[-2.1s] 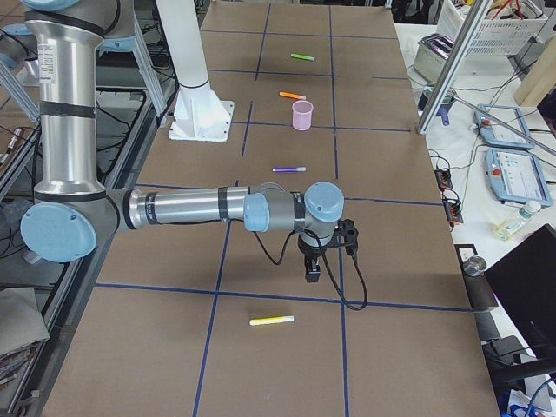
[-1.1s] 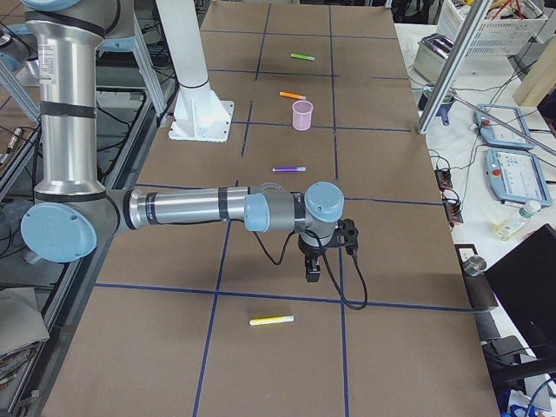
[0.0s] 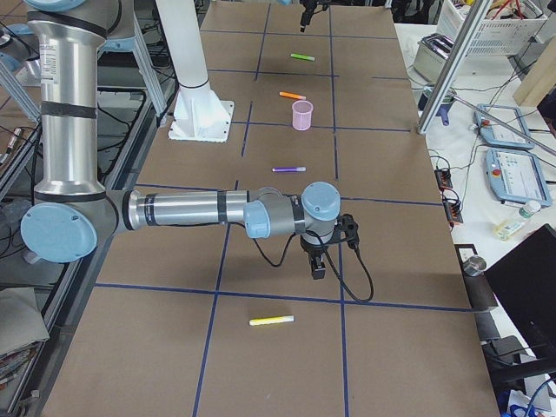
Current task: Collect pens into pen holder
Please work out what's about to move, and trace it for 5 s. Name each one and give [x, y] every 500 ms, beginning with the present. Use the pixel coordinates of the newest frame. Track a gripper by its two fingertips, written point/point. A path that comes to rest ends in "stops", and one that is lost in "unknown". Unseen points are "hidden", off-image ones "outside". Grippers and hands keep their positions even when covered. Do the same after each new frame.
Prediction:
green pen: [302, 57] [302, 57] [302, 57] [302, 57] [304, 57] [307, 57] [309, 57] [309, 65] [307, 77] [306, 88] [305, 97]
robot's left gripper: [306, 27]/[301, 34] [305, 47]/[299, 53] [304, 50]/[299, 56] [307, 53]/[302, 59] [306, 56]/[302, 61] [305, 58]/[303, 61] [308, 60]/[307, 61] [317, 61]/[315, 62] [311, 72]/[309, 74] [311, 88]/[310, 90] [314, 96]/[313, 97]

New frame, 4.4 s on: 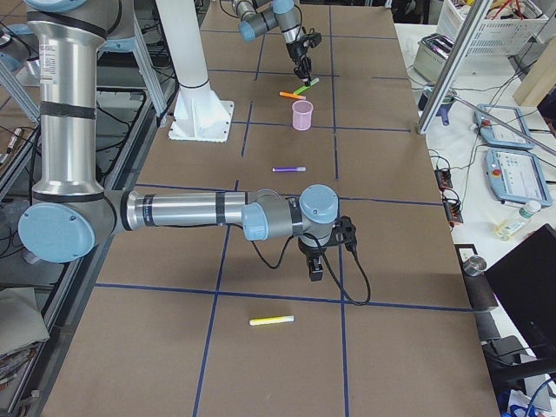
green pen: [306, 86] [305, 95] [304, 104] [303, 112] stops
yellow pen: [272, 321] [272, 321] [272, 321] [272, 321] [272, 321] [272, 321] [272, 320] [283, 297] [293, 274] [304, 251] [308, 208]
robot's left gripper: [309, 86]/[308, 88] [315, 95]/[314, 96] [312, 91]/[308, 98] [315, 74]/[308, 83] [323, 55]/[315, 64] [325, 49]/[317, 57] stops
robot's right gripper: [307, 247]/[313, 275] [307, 246]/[313, 274] [307, 247]/[313, 275] [304, 252]/[309, 280] [296, 281]/[300, 310] [282, 308]/[283, 336] [281, 313]/[282, 332] [281, 317]/[282, 323] [288, 298]/[289, 303] [311, 249]/[313, 254] [330, 178]/[332, 182]

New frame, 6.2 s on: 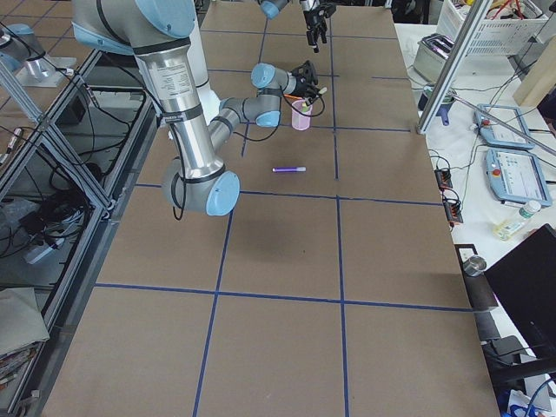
yellow pen: [314, 98] [309, 104] [304, 109] [302, 112] [302, 112] [301, 112] [301, 112] [301, 112] [301, 112] hidden hidden
orange pen: [293, 96] [293, 96] [293, 96] hidden hidden hidden hidden hidden [317, 72] hidden hidden
robot's left gripper: [323, 46]/[316, 54] [323, 46]/[316, 54] [321, 49]/[314, 57] [309, 69]/[303, 77] [301, 85]/[296, 93] [297, 92]/[292, 100] [295, 96]/[293, 99] [298, 95]/[297, 96] [313, 78]/[312, 79] [318, 77]/[317, 78] [314, 90]/[313, 91]
robot's right gripper: [319, 92]/[320, 96] [314, 91]/[315, 95] [311, 88]/[314, 101] [311, 85]/[315, 102] [316, 99]/[320, 117] [316, 103]/[320, 121] [316, 103]/[320, 121] [316, 101]/[320, 120] [316, 103]/[319, 123] stops

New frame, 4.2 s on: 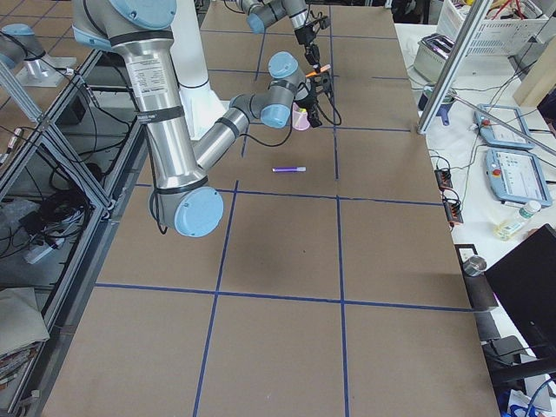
robot's left gripper: [318, 75]/[317, 76] [316, 82]/[316, 83] [313, 94]/[312, 95] [313, 91]/[310, 95] [322, 82]/[318, 87] [327, 71]/[322, 77] [326, 69]/[322, 75] stops
robot's right gripper: [316, 104]/[320, 124] [316, 105]/[320, 126] [316, 107]/[320, 128] [317, 109]/[320, 129] [313, 126]/[315, 145] [299, 143]/[300, 159] [291, 153]/[293, 168] [287, 161]/[289, 171] [287, 163]/[289, 172] [289, 166]/[290, 173] [289, 169]/[290, 172]

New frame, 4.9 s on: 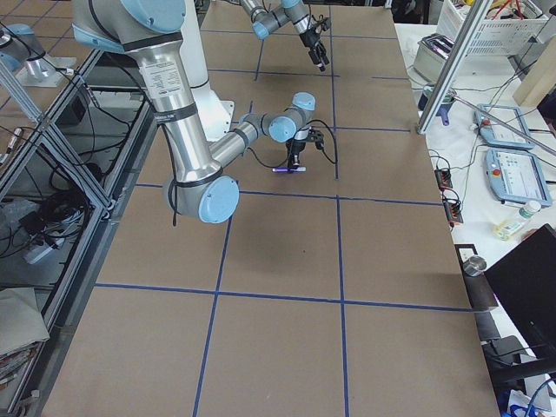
purple pen: [289, 169] [296, 142] [303, 114] [308, 93] [305, 100] [302, 107] hidden hidden hidden [301, 111] [301, 111]
robot's left gripper: [326, 66]/[322, 73] [326, 66]/[322, 72] [326, 65]/[322, 72] [326, 65]/[322, 72] [326, 66]/[322, 72] [326, 67]/[322, 74] [323, 67]/[318, 75] [320, 58]/[312, 69] [324, 29]/[317, 38] [321, 4]/[315, 10] outside/[311, 4]
robot's right gripper: [289, 168]/[290, 173] [293, 161]/[293, 163] [305, 117]/[305, 120] [309, 89]/[310, 92] [311, 93]/[311, 96] [309, 97]/[309, 102] [303, 90]/[305, 107] [308, 119]/[310, 137] [321, 163]/[325, 183] [334, 231]/[338, 257] [328, 272]/[331, 303]

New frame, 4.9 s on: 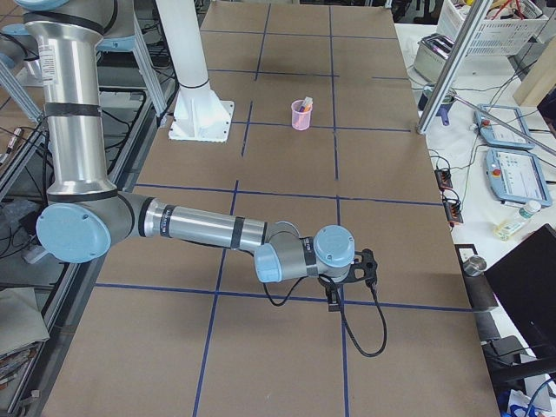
robot's right gripper: [329, 270]/[332, 300] [323, 271]/[325, 302] [315, 259]/[318, 290] [293, 258]/[292, 288] [285, 259]/[286, 289] [289, 257]/[291, 287] [291, 254]/[294, 284] stops

